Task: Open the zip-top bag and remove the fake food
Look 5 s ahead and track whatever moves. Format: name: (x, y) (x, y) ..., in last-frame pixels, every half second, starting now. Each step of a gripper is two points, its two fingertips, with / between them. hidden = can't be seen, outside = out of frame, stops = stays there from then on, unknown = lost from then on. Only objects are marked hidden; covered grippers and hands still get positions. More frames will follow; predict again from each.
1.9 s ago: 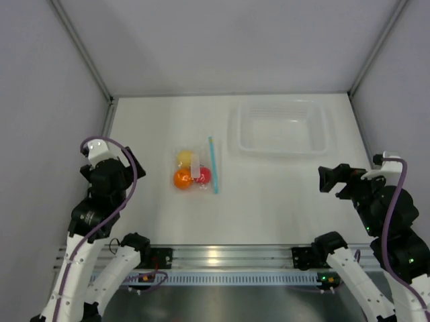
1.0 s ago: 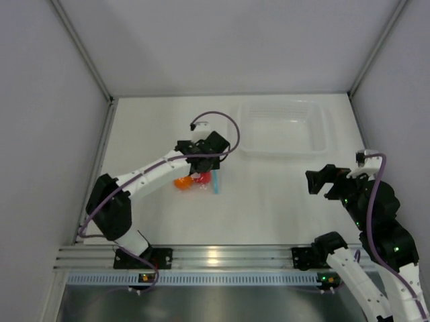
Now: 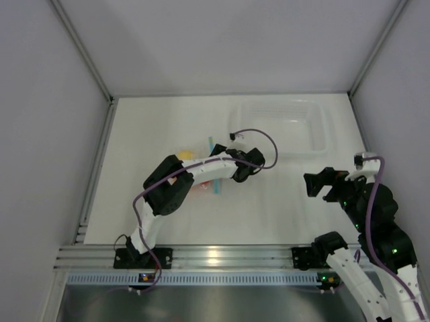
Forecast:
clear zip-top bag with blue seal: (196, 167) (197, 166) (203, 169) (213, 178) (219, 198) (221, 213) stops
red fake apple: (202, 176) (203, 175) (207, 172) (208, 183) (207, 205) (207, 217) stops
fake orange: (183, 178) (183, 177) (196, 181) (204, 193) (209, 210) (213, 221) stops
yellow fake lemon: (185, 159) (186, 157) hidden (225, 179) (231, 198) (237, 214) (238, 217) stops
robot's left gripper: (205, 161)/(217, 165) (208, 163)/(208, 163) (206, 151)/(206, 151) (211, 161)/(211, 161) (219, 191)/(219, 191) (221, 205)/(221, 205) stops
robot's right gripper: (306, 173)/(331, 174) (305, 174)/(330, 174) (301, 175)/(325, 175) (273, 191)/(285, 176) (265, 195)/(270, 172) (257, 209)/(256, 186) (257, 208)/(255, 191) (259, 210)/(256, 198) (258, 205)/(257, 198) stops

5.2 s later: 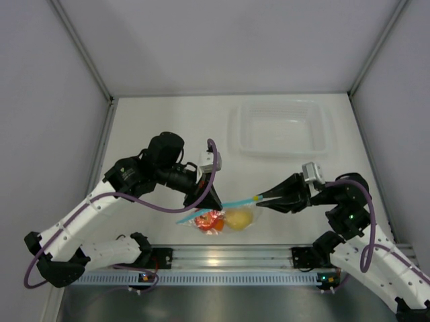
clear zip-top bag with blue seal: (222, 215) (222, 215) (230, 205) (233, 198) (232, 205) (233, 205) (232, 206) (232, 206) (235, 201) (238, 198) (243, 193)
red fake apple: (207, 219) (207, 218) (215, 207) (218, 194) (217, 201) (218, 200) (216, 204) (217, 207) (221, 205) (224, 205) (230, 201)
fake orange: (214, 223) (214, 223) (227, 213) (228, 203) (229, 212) (230, 211) (230, 213) (232, 213) (236, 209) (240, 206) (243, 203)
yellow fake lemon: (239, 217) (239, 216) (246, 207) (245, 204) (245, 211) (247, 211) (247, 210) (249, 209) (253, 203) (256, 198) (260, 191)
robot's left gripper: (222, 208)/(222, 208) (222, 207)/(222, 207) (220, 181)/(224, 199) (237, 174)/(239, 190) (239, 186)/(238, 197) (240, 183)/(239, 194) (241, 189)/(241, 191) (242, 188)/(242, 188) (242, 188)/(242, 188) (239, 187)/(239, 187) (231, 192)/(231, 192)
robot's right gripper: (256, 202)/(255, 197) (256, 199)/(256, 199) (248, 184)/(248, 184) (239, 188)/(239, 188) (239, 188)/(239, 188) (241, 189)/(241, 189) (241, 190)/(241, 190) (243, 188)/(243, 187) (247, 184)/(247, 184) (254, 176)/(255, 175) (264, 167)/(264, 167)

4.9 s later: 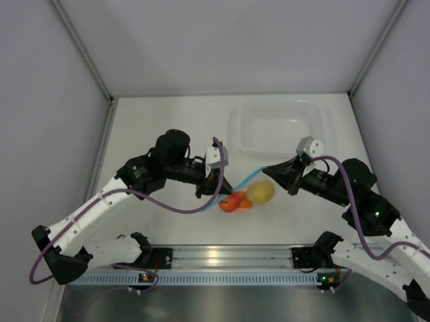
clear zip-top bag with blue seal: (243, 193) (245, 190) (247, 187) (250, 184) (245, 187) (232, 195) (235, 196) (233, 199) (237, 202) (236, 201) (233, 200)
red fake apple: (230, 202) (232, 198) (234, 195) (236, 194) (231, 195) (216, 198) (224, 203) (220, 206) (224, 208) (224, 206) (221, 207)
fake orange: (243, 203) (245, 201) (247, 200) (248, 199) (243, 200) (230, 204) (240, 202) (236, 208) (242, 206) (241, 204) (238, 207)
yellow fake lemon: (260, 192) (262, 189) (264, 186) (266, 184) (260, 187) (246, 197) (252, 193) (251, 198) stops
robot's left gripper: (232, 191)/(232, 191) (224, 196)/(224, 196) (218, 197)/(218, 197) (215, 199)/(215, 199) (211, 192)/(216, 211) (208, 170)/(219, 194) (208, 168)/(220, 191) (213, 177)/(219, 191) (217, 184)/(221, 195) (218, 184)/(222, 196) (220, 188)/(222, 196)
robot's right gripper: (263, 168)/(263, 168) (268, 163)/(268, 163) (272, 159)/(272, 159) (273, 157)/(273, 156) (267, 159)/(267, 159) (242, 175)/(242, 175) (243, 179)/(243, 179) stops

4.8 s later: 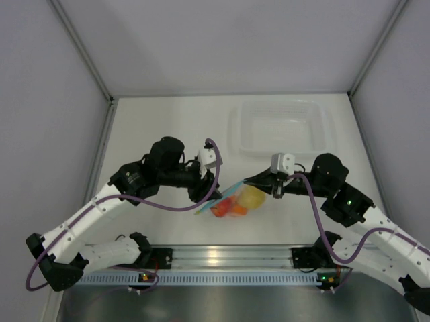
fake orange: (238, 207) (238, 208) (239, 208) (242, 209) (241, 207) (239, 207) (241, 209) (243, 208) (241, 208) (241, 205) (231, 197)
yellow fake lemon: (251, 197) (252, 198) (253, 198) (254, 198) (254, 197) (253, 197) (254, 199) (255, 197) (253, 197) (252, 193) (245, 189)

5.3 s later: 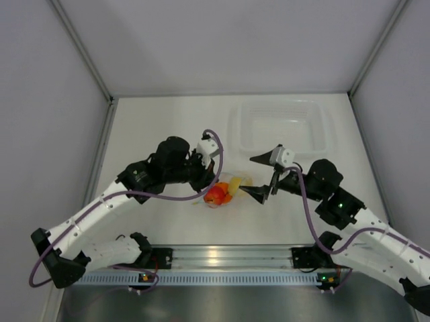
clear zip-top bag with blue seal: (224, 189) (207, 164) (212, 161) (216, 164) (214, 169) (214, 174) (213, 179) (211, 180) (213, 182) (221, 181) (214, 183)
red fake apple: (214, 196) (201, 175) (210, 169) (214, 169) (215, 172) (212, 179) (212, 184) (211, 185) (215, 188) (229, 185) (225, 183)
fake orange: (223, 193) (202, 177) (208, 172) (210, 177) (204, 183) (203, 185) (203, 187) (200, 188) (201, 189) (213, 191) (210, 193)
yellow fake lemon: (239, 186) (211, 154) (212, 149) (213, 155) (209, 160) hidden hidden hidden (216, 171) (225, 171) (219, 173)
robot's left gripper: (218, 179)/(218, 179) (197, 155)/(197, 155) (203, 152)/(203, 152) (195, 155)/(195, 155) (195, 157)/(195, 157) (197, 161)/(197, 161) (203, 165)/(203, 165) (206, 166)/(206, 166) (215, 169)/(215, 169) (223, 167)/(223, 167) (207, 174)/(207, 174)
robot's right gripper: (239, 185)/(250, 159) (238, 163)/(251, 157) (223, 163)/(234, 162) (241, 160)/(242, 160) (234, 163)/(236, 163) (234, 164)/(240, 164) (226, 172)/(232, 170) (218, 181)/(224, 179) (218, 179)/(224, 177) (232, 178)/(239, 175) (227, 187)/(237, 181)

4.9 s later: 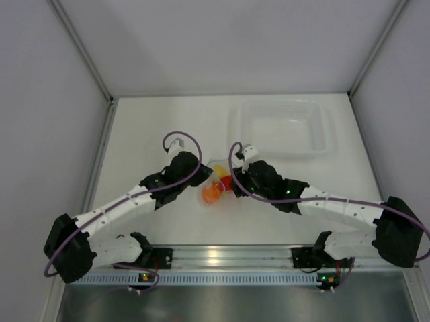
clear zip-top bag with blue seal: (216, 182) (210, 184) (208, 184) (204, 183) (202, 183) stops
red fake apple: (226, 182) (222, 185) (220, 185) (216, 184) (214, 183) (212, 183) (211, 182) (210, 181) (210, 180) (213, 180) (218, 179)
fake orange: (211, 193) (206, 193) (202, 192) (197, 191) (194, 189) (192, 189) (191, 188) (189, 188) stops
yellow fake lemon: (220, 173) (216, 174) (209, 172) (202, 170) (199, 169) (198, 168) (196, 168) (194, 167) (192, 166) stops
robot's left gripper: (210, 170)/(210, 170) (208, 174)/(208, 174) (210, 178)/(210, 178) (210, 178)/(210, 178) (210, 177)/(210, 177) (210, 178)/(210, 178) (209, 179)/(209, 179) (209, 178)/(209, 178) (210, 178)/(210, 178) (209, 175)/(209, 175) (208, 174)/(208, 174)
robot's right gripper: (230, 184)/(239, 179) (221, 189)/(232, 182) (216, 189)/(229, 182) (214, 191)/(224, 186) (213, 188)/(223, 183) (209, 187)/(223, 179) (207, 191)/(219, 183) (207, 188)/(219, 180) (207, 186)/(216, 179) (212, 188)/(221, 181) (218, 187)/(228, 180)

